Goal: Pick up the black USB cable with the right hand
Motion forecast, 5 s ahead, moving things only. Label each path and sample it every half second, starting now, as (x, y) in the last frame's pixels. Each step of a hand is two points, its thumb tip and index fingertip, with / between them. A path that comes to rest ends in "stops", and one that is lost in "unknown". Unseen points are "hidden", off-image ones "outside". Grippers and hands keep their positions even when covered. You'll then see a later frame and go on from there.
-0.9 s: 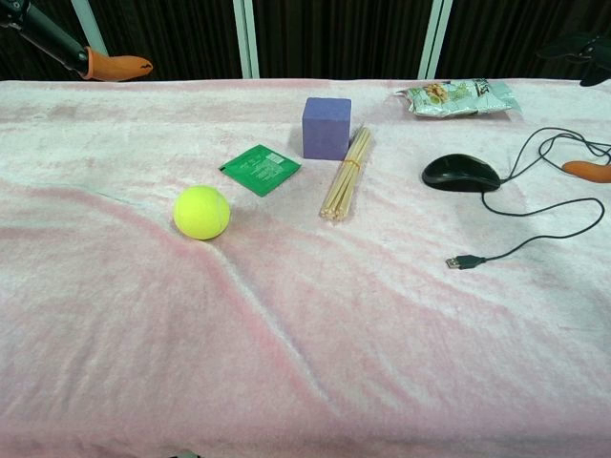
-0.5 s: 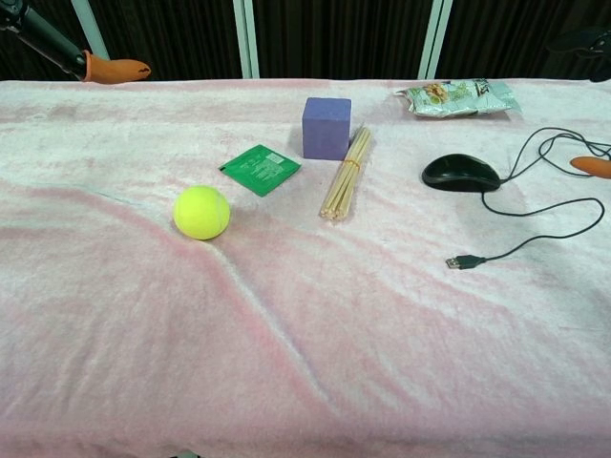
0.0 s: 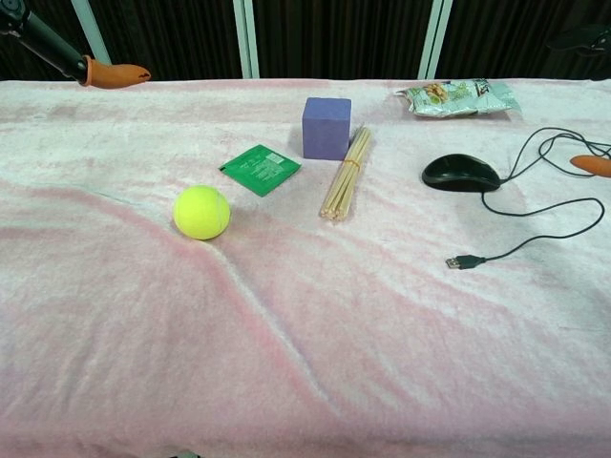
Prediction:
black USB cable: (540, 198) (540, 198) (540, 198) (540, 198) (540, 198) (540, 198) (540, 198) (540, 200) (540, 198) (540, 186) (544, 171)
right robot hand: (572, 160)/(592, 78) (569, 203)/(581, 123) (552, 241)/(553, 167) (515, 260)/(499, 213) (491, 266)/(471, 238) (487, 268)/(471, 246) (481, 270)/(470, 252) (472, 272)/(465, 258) (468, 264)/(463, 252) (474, 229)/(468, 216) (490, 177)/(483, 157)

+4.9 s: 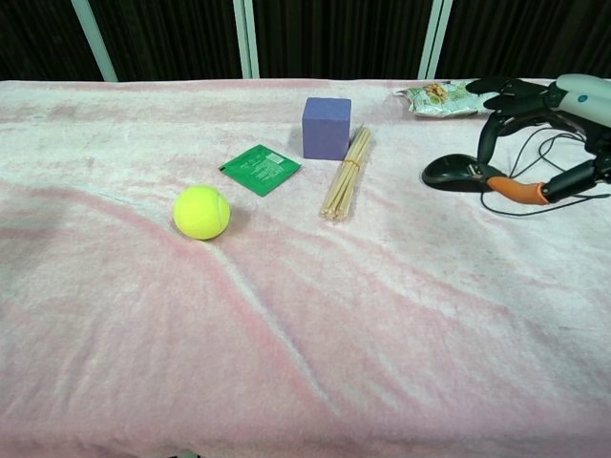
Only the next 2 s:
black USB cable: (544, 173) (542, 162) (546, 142) (556, 126) (561, 133)
right robot hand: (489, 181)/(482, 162) (495, 157)/(486, 136) (525, 105)/(515, 77) (578, 65)/(569, 25) (598, 89)/(591, 46)

